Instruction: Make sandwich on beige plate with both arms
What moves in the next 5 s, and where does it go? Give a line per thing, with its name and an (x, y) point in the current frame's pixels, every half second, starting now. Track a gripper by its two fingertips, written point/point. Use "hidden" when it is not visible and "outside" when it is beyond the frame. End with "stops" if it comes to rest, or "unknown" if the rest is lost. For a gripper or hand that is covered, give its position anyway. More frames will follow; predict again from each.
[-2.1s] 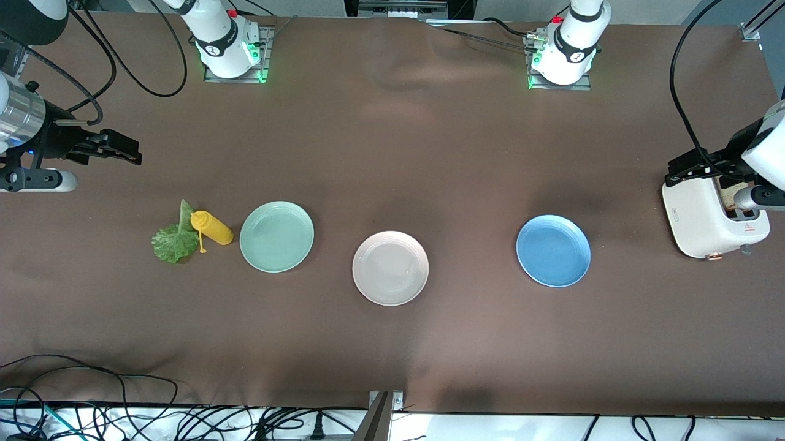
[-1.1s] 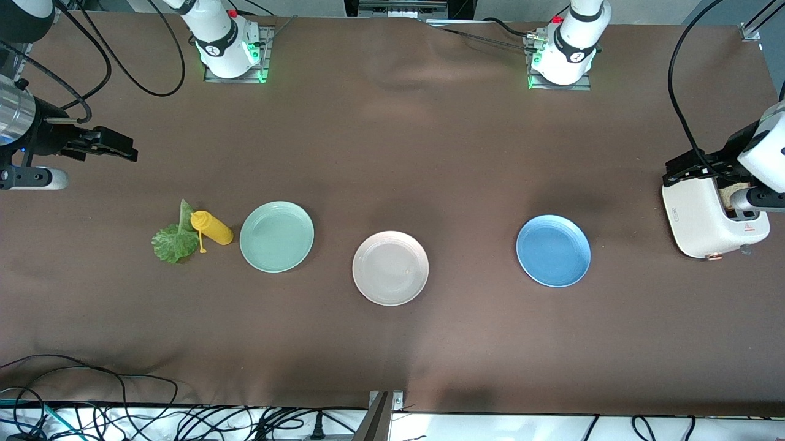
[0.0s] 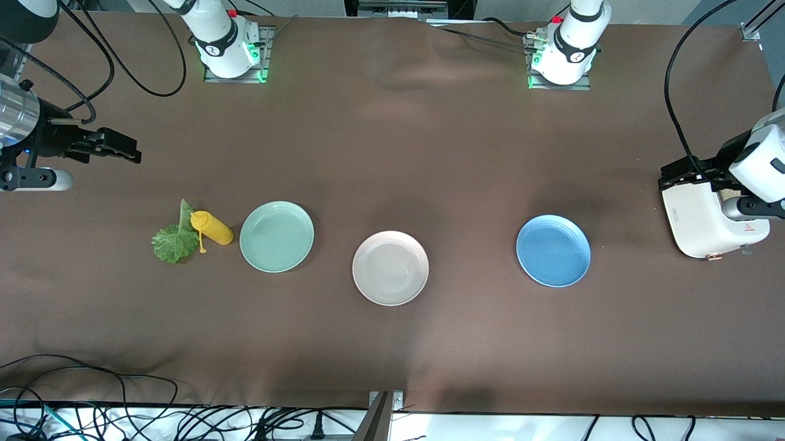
robot's left gripper: (661, 185)/(709, 186) (689, 195)/(739, 192) (726, 199)/(769, 198) (723, 212)/(764, 212) (728, 200)/(769, 199) (724, 191)/(763, 191) (721, 186)/(759, 186) (719, 182)/(756, 182) (722, 178)/(753, 178) (733, 176)/(738, 176) (746, 179)/(750, 179)

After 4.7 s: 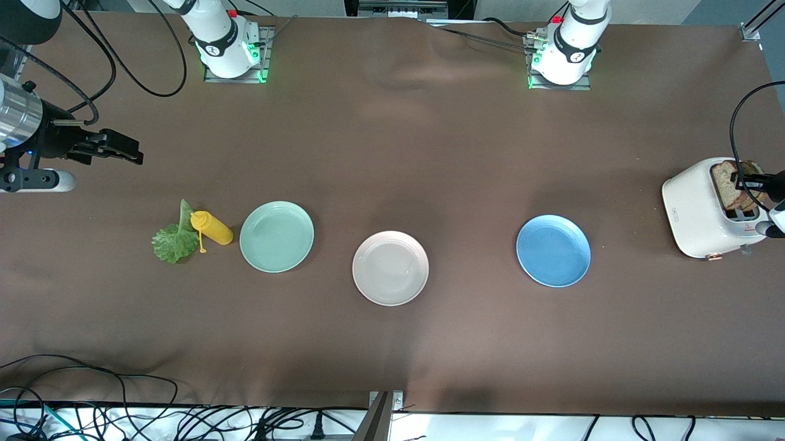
bread slice: (730, 187) (736, 188) (719, 198) (674, 209) (564, 221) (471, 234) (415, 258) (391, 273) (381, 270) stops
robot's left gripper: (734, 177)/(739, 176) (757, 175)/(761, 176) (756, 175)/(760, 175) (694, 190)/(698, 190) (570, 206)/(574, 206) (458, 213)/(461, 212) (406, 239)/(409, 238) (389, 256)/(392, 255) (376, 251)/(379, 249) stops

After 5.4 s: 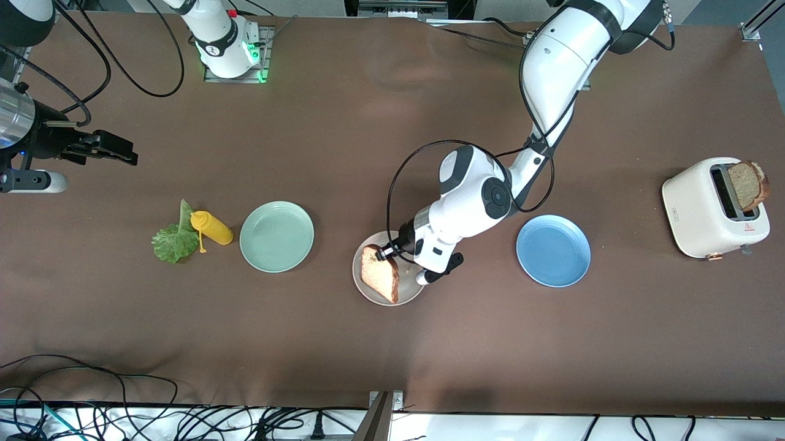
robot's left gripper: (376, 256)/(378, 255) (377, 257)/(379, 256) (380, 259)/(383, 258) (380, 262)/(393, 255) (382, 255)/(408, 246) (410, 262)/(440, 251) (482, 277)/(515, 263) (552, 279)/(588, 265) (623, 273)/(662, 260) (639, 256)/(680, 247) (650, 242)/(692, 235)
robot's right gripper: (86, 160)/(133, 161) (86, 160)/(133, 161) (86, 160)/(133, 161) (86, 160)/(133, 161) (86, 160)/(133, 161) (86, 160)/(133, 161) (66, 174)/(113, 169) (70, 208)/(115, 202) (111, 232)/(149, 226) (136, 241)/(170, 236) (156, 240)/(188, 236)

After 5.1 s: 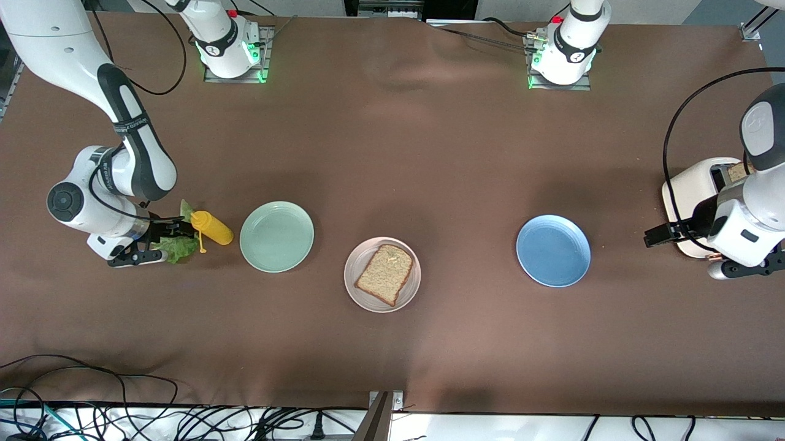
green lettuce leaf: (178, 238) (177, 236) (154, 231) (137, 227) (194, 223) (295, 217) (369, 225) (388, 242) (388, 251) (388, 257) (396, 269)
robot's left gripper: (647, 242)/(690, 235) (644, 238)/(687, 231) (616, 235)/(659, 230) (608, 217)/(651, 211) (589, 200)/(634, 195) (615, 189)/(662, 182) (640, 197)/(685, 188) (655, 214)/(697, 203) (672, 215)/(715, 206) stops
robot's right gripper: (158, 240)/(189, 236) (167, 239)/(184, 235) (150, 232)/(157, 230) (121, 225)/(126, 224) (183, 226)/(189, 225) (292, 215)/(297, 215) (367, 222)/(372, 222) (382, 249)/(387, 250) (380, 254)/(384, 254) (379, 262)/(389, 262) (368, 262)/(401, 261)

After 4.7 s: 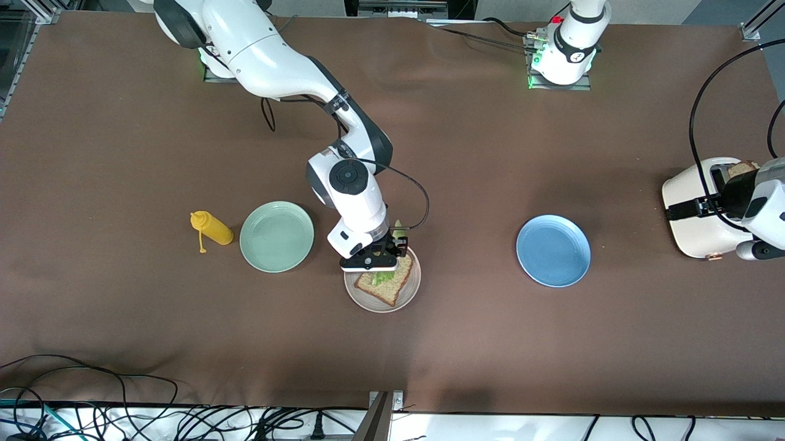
green lettuce leaf: (388, 258) (400, 274) stops
robot's right gripper: (374, 262)/(394, 262) (367, 262)/(402, 261) (363, 266)/(398, 264) (341, 256)/(377, 253) (297, 231)/(337, 227) (234, 212)/(277, 198) (137, 202)/(173, 172) (81, 200)/(94, 160) (122, 220)/(121, 184) (168, 234)/(165, 201) (203, 247)/(201, 214)

